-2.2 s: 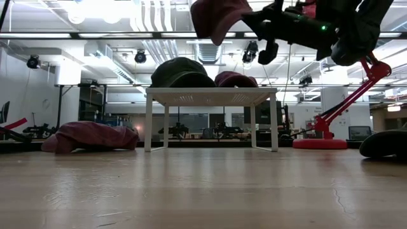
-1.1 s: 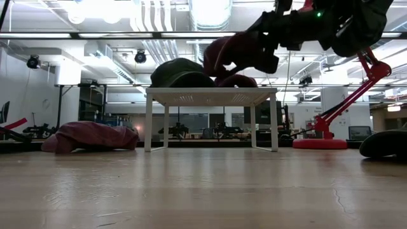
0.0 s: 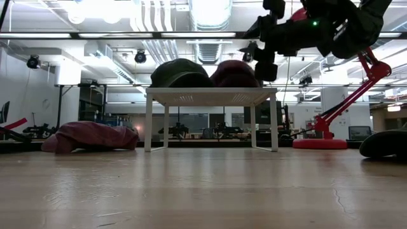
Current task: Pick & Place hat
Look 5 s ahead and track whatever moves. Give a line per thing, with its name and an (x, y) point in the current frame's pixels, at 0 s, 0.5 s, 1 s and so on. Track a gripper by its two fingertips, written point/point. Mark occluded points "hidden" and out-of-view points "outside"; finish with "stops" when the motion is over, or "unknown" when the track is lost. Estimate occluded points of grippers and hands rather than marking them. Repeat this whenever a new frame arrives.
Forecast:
robot's left gripper: outside outside outside outside outside outside (144, 2)/(144, 2) (111, 63)/(112, 64) (93, 102)/(96, 106) (103, 110)/(106, 114) (84, 138)/(87, 141)
robot's right gripper: (241, 40)/(240, 50) (229, 25)/(228, 42) outside outside/(212, 9) outside (316, 5)/(303, 16) (373, 16)/(355, 25) (351, 49)/(339, 52) (346, 75)/(337, 75) (342, 83)/(334, 83) (342, 84)/(335, 83)

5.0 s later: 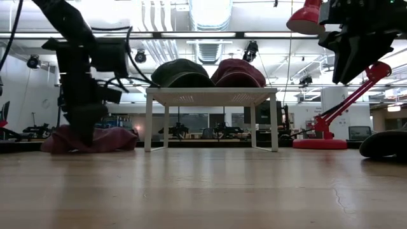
maroon baseball cap: (89, 139) (89, 140) (193, 102) (170, 120) (138, 141) (138, 141) (138, 141) (138, 141) (140, 140) (148, 139) (163, 140)
robot's left gripper: (84, 138)/(87, 141) (108, 137)/(108, 137) (183, 45)/(183, 45) (181, 57)/(181, 56) (188, 83)/(193, 73) (154, 20)/outside (65, 1)/outside (75, 15)/(49, 21) (39, 85)/outside (80, 117)/(57, 135) (119, 123)/(111, 133)
robot's right gripper: (342, 84)/(335, 83) (337, 82)/(333, 82) (344, 83)/(340, 83) (352, 80)/(346, 82) (329, 55)/(325, 60) (328, 10)/(322, 25) (305, 33)/(304, 49) outside/(250, 18) outside outside outside

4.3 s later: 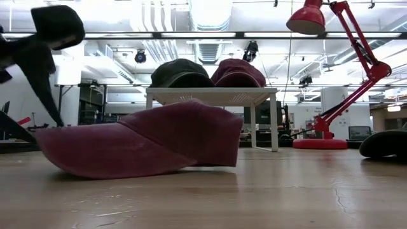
maroon baseball cap: (142, 139) (157, 140) (172, 140) (183, 140) (183, 140) (183, 140) (183, 140) (183, 140) (189, 139) (199, 137) (206, 138)
robot's left gripper: (66, 113)/(38, 131) (108, 115)/(91, 130) (125, 122)/(125, 123) (147, 89)/(147, 89) (147, 40)/(147, 40) outside outside outside outside outside outside
robot's right gripper: outside outside outside outside (237, 2)/(248, 28) (171, 39)/(191, 85) (90, 11)/(134, 39) (87, 92)/(122, 81) (117, 133)/(145, 118) (161, 149)/(183, 131) (212, 150)/(217, 145)

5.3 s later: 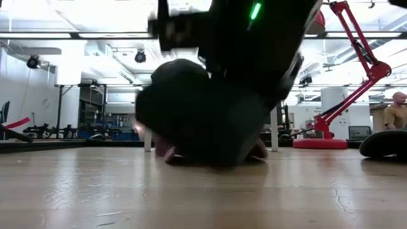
maroon baseball cap: (209, 141) (209, 141) (209, 141) (209, 141) (209, 141) (209, 141) (209, 141) (209, 141) (214, 143) (228, 145) (231, 145)
robot's left gripper: outside outside outside outside outside outside outside outside outside outside (136, 52)/(137, 49)
robot's right gripper: (222, 149)/(222, 149) (286, 98)/(286, 98) outside outside outside (216, 48)/(216, 48) (227, 83)/(231, 87) (197, 89)/(202, 93) (197, 120)/(198, 129) (260, 93)/(252, 103) (236, 25)/(232, 42)

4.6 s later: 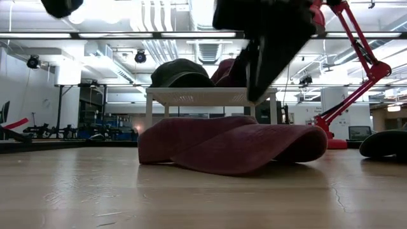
maroon baseball cap: (231, 145) (231, 145) (231, 145) (231, 145) (226, 145) (224, 144) (224, 144) (224, 144) (222, 144) (211, 141) (199, 137)
robot's left gripper: outside (143, 62)/(145, 55) (177, 95)/(186, 83) (186, 120)/(197, 111) (185, 146)/(190, 143) (190, 92)/(190, 92) (183, 118)/(189, 112) (177, 155)/(190, 151) (167, 190)/(168, 190) (188, 104)/(188, 104) (171, 57)/(171, 57)
robot's right gripper: (258, 86)/(251, 96) (239, 15)/(235, 34) (261, 1)/(255, 22) outside/(257, 20) outside/(259, 19) outside/(256, 11) outside/(256, 7) outside/(256, 9) outside/(257, 10) outside/(255, 12) outside

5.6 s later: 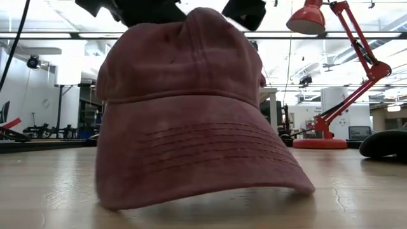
maroon baseball cap: (194, 111) (191, 107) (191, 91) (205, 55) (249, 17) (258, 1) (243, 18) (240, 40) (238, 54) (238, 57) (237, 62)
robot's left gripper: (187, 14)/(187, 14) (186, 6)/(186, 6) outside outside outside outside outside outside outside outside outside
robot's right gripper: outside/(224, 12) outside/(199, 23) outside/(197, 4) outside outside outside outside (243, 10)/(243, 11) (241, 27)/(241, 27) (240, 32)/(239, 34) (241, 40)/(239, 43)

